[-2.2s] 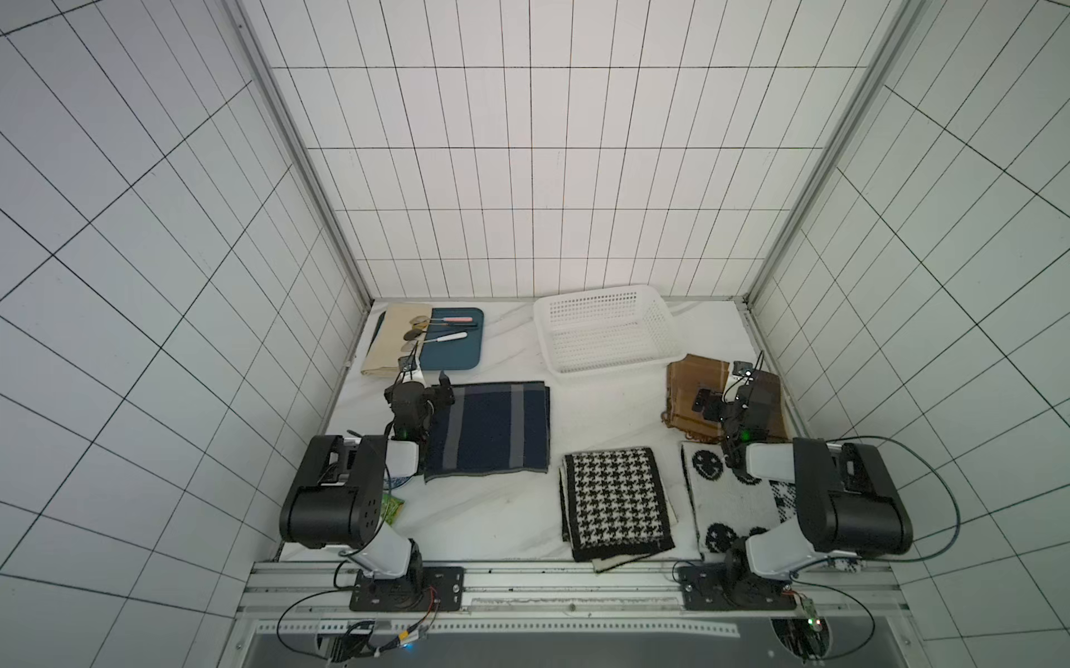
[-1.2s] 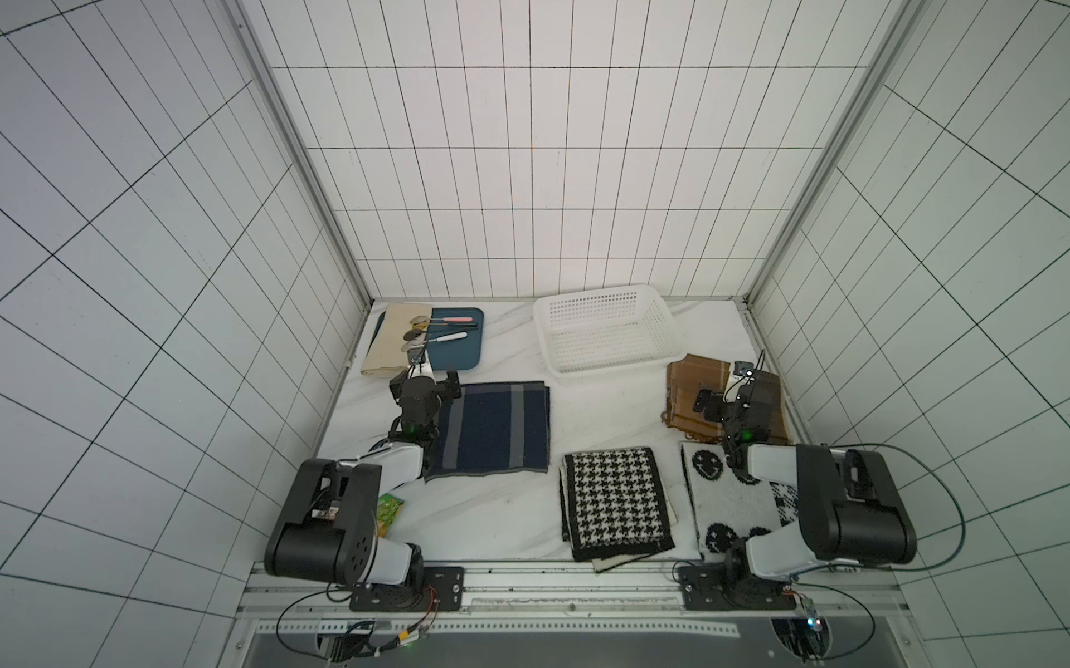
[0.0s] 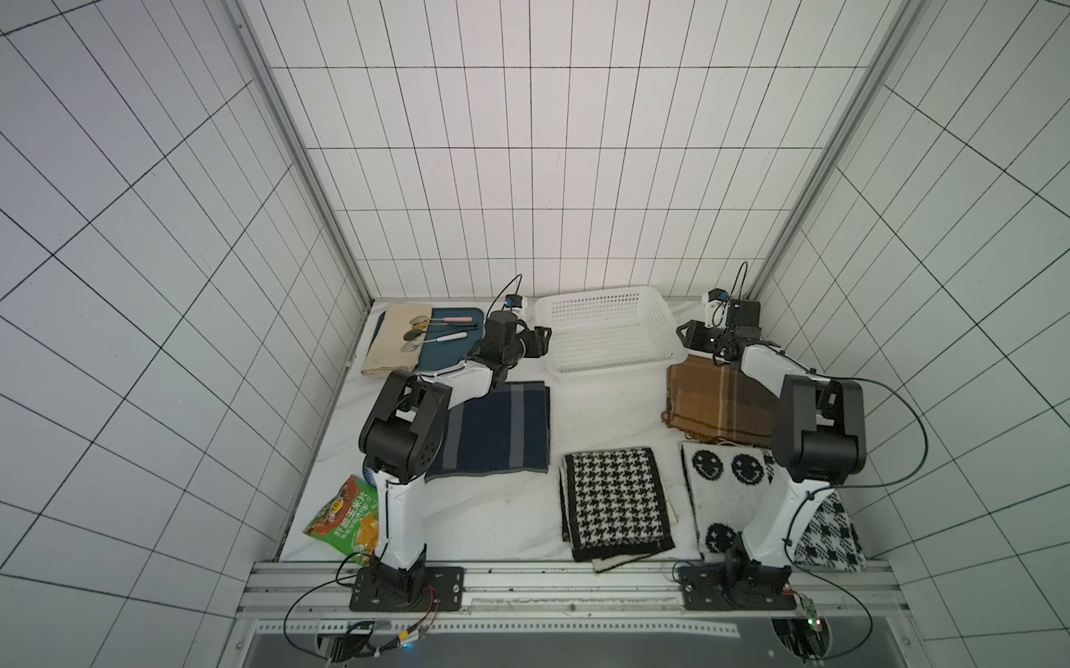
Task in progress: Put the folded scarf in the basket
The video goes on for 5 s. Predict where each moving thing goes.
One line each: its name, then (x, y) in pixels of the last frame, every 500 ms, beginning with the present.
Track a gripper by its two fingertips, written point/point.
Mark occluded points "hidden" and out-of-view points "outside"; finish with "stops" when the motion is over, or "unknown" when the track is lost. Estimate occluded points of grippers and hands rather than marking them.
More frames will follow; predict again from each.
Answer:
white plastic basket: (607, 329) (607, 341) (608, 355) (611, 367) stops
black houndstooth scarf: (617, 504) (617, 504) (617, 504) (617, 504) (617, 504) (617, 504) (617, 504) (615, 505) (611, 507) (610, 483) (611, 430)
robot's left gripper: (531, 332)/(551, 332) (537, 358)/(552, 357) (545, 380)/(560, 380) (541, 390)/(557, 390) (535, 398)/(561, 399) (531, 414)/(563, 420) (543, 463)/(575, 473) (560, 489)/(594, 502) (578, 496)/(589, 500) (587, 483)/(590, 484) (586, 399)/(590, 400)
robot's right gripper: (679, 330)/(691, 332) (674, 360)/(685, 363) (681, 386)/(691, 390) (681, 399)/(691, 402) (682, 407)/(701, 412) (662, 436)/(679, 438) (644, 476)/(663, 478) (640, 491)/(660, 494) (629, 489)/(639, 490) (629, 482)/(632, 481) (625, 403)/(628, 403)

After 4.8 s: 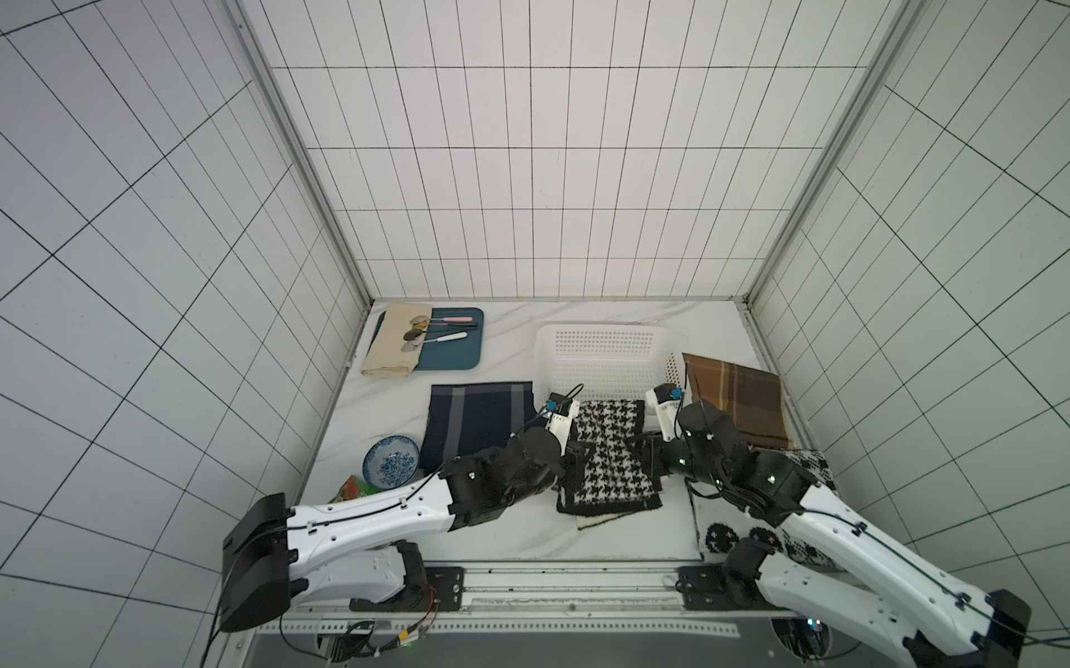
black houndstooth scarf: (610, 458) (612, 389) (603, 381) (597, 384) (597, 384) (597, 384) (597, 384) (597, 382) (587, 379) (579, 374) (584, 370)
robot's left gripper: (589, 443)/(593, 445) (594, 362)/(598, 363) (580, 375)/(586, 375) (567, 369)/(592, 367) (566, 356)/(594, 355) (544, 360)/(574, 359) (499, 410)/(530, 409) (491, 438)/(520, 437) (495, 438)/(523, 438) (496, 432)/(525, 431) (522, 394)/(546, 392)
robot's right gripper: (625, 443)/(629, 443) (629, 367)/(632, 367) (626, 381)/(630, 382) (627, 372)/(641, 373) (615, 380)/(626, 379) (619, 378)/(632, 377) (579, 444)/(596, 438) (573, 436)/(592, 431) (553, 433)/(573, 429) (557, 422)/(576, 419) (559, 445)/(579, 439)

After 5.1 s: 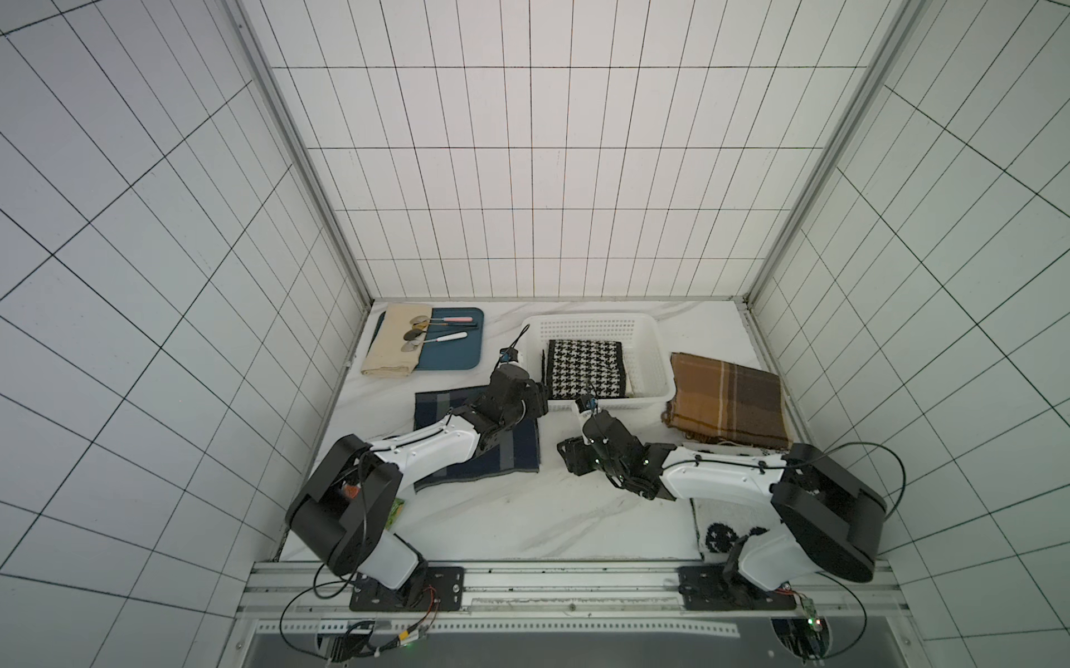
navy striped scarf: (476, 433) (476, 433) (478, 436) (486, 449) (507, 475) (564, 493) (568, 493) (568, 493) (568, 492) (575, 489) (587, 430)
robot's left gripper: (524, 393)/(547, 390) (507, 385)/(536, 378) (487, 410)/(516, 402) (486, 415)/(514, 408) (493, 422)/(521, 416) (489, 445)/(517, 439) (488, 473)/(517, 468) (499, 471)/(525, 465) (515, 468)/(533, 465) (532, 468)/(534, 468) (557, 398)/(560, 398)
robot's right gripper: (558, 447)/(578, 441) (535, 448)/(554, 442) (522, 440)/(536, 437) (536, 456)/(540, 454) (563, 483)/(567, 482) (623, 495)/(630, 493) (631, 496)/(651, 493) (619, 485)/(639, 485) (599, 484)/(609, 483) (605, 486)/(608, 486) (620, 428)/(623, 428)

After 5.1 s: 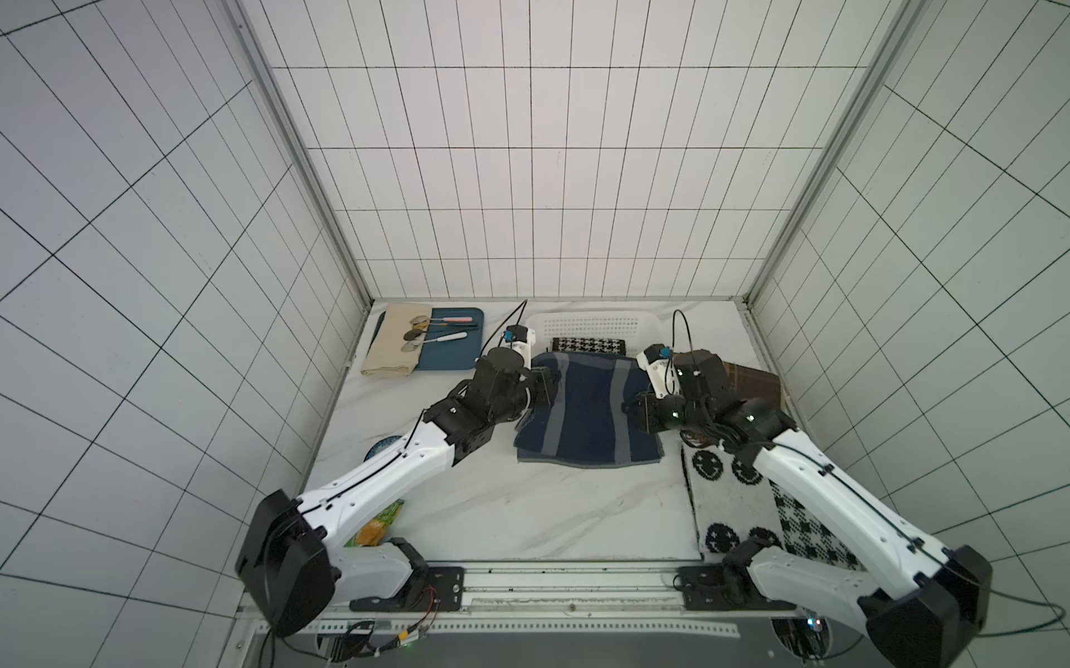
navy striped scarf: (590, 409) (596, 370) (597, 362) (593, 362) stops
white smiley and check scarf: (769, 504) (769, 504) (769, 504) (769, 504) (769, 504) (769, 504) (769, 504) (769, 504) (769, 504) (729, 498) (665, 488)
robot's left gripper: (556, 374)/(559, 373) (568, 328)/(571, 327) (560, 346)/(565, 344) (543, 345)/(564, 339) (543, 334)/(564, 329) (548, 353)/(568, 349) (562, 355)/(586, 354) (527, 434)/(549, 435) (518, 446)/(540, 449) stops
robot's right gripper: (624, 407)/(627, 406) (642, 356)/(645, 356) (633, 365)/(645, 366) (634, 357)/(651, 356) (626, 342)/(643, 340) (627, 362)/(642, 360) (633, 420)/(652, 416) (664, 452)/(690, 449) (682, 461)/(698, 460) (655, 457)/(658, 457) (574, 439)/(587, 438)

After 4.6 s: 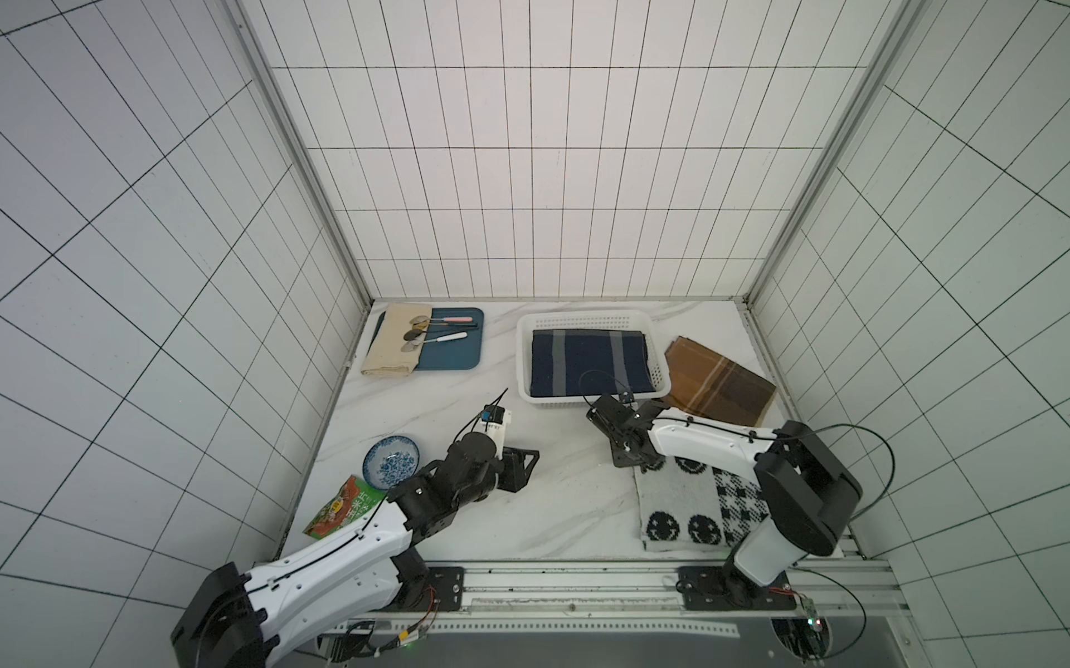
white smiley and check scarf: (716, 496) (652, 486) (652, 486) (631, 481) (610, 475) (594, 471) stops
robot's left gripper: (520, 452)/(538, 455) (521, 454)/(541, 456) (556, 474)/(582, 480) (600, 476)/(614, 479) (545, 472)/(551, 472) (526, 472)/(546, 471) (519, 475)/(540, 474) (520, 474)/(541, 473) (521, 477)/(542, 477) (521, 478)/(542, 478) (541, 478)/(563, 479)
robot's right gripper: (636, 452)/(639, 452) (572, 436)/(588, 434) (625, 456)/(646, 454) (641, 452)/(662, 450) (634, 448)/(656, 448) (636, 453)/(656, 457) (643, 470)/(660, 473) (647, 478)/(653, 479) (661, 471)/(663, 471) (667, 469)/(668, 469) (664, 469)/(672, 470)

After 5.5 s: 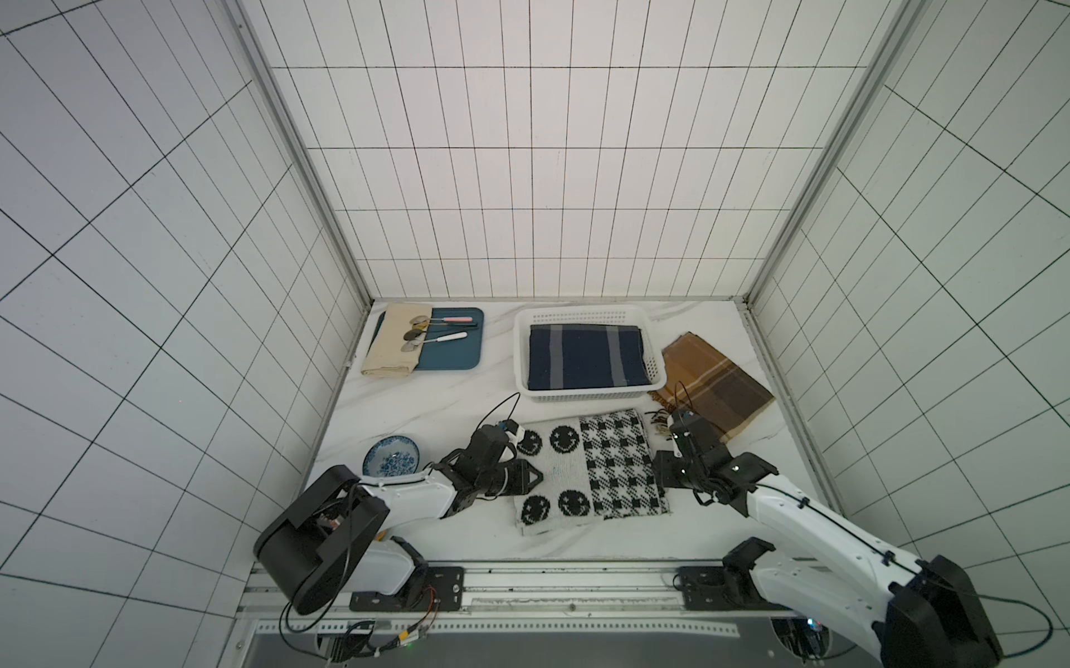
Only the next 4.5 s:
white smiley and check scarf: (588, 469) (588, 469) (588, 469) (588, 469) (585, 473) (585, 481) (594, 412) (590, 357) (584, 349) (583, 349)
robot's left gripper: (535, 479)/(542, 478) (523, 477)/(542, 475) (526, 470)/(546, 469) (529, 466)/(550, 465) (530, 471)/(549, 470) (542, 474)/(545, 474) (561, 410)/(564, 410) (554, 333)/(557, 333) (533, 342)/(545, 337) (528, 335)/(549, 327)
robot's right gripper: (653, 465)/(674, 467) (637, 450)/(658, 455) (616, 441)/(646, 449) (610, 437)/(638, 445) (619, 453)/(625, 455) (614, 458)/(618, 459) (625, 403)/(630, 402) (625, 327)/(630, 327) (614, 335)/(629, 336) (616, 327)/(648, 327)

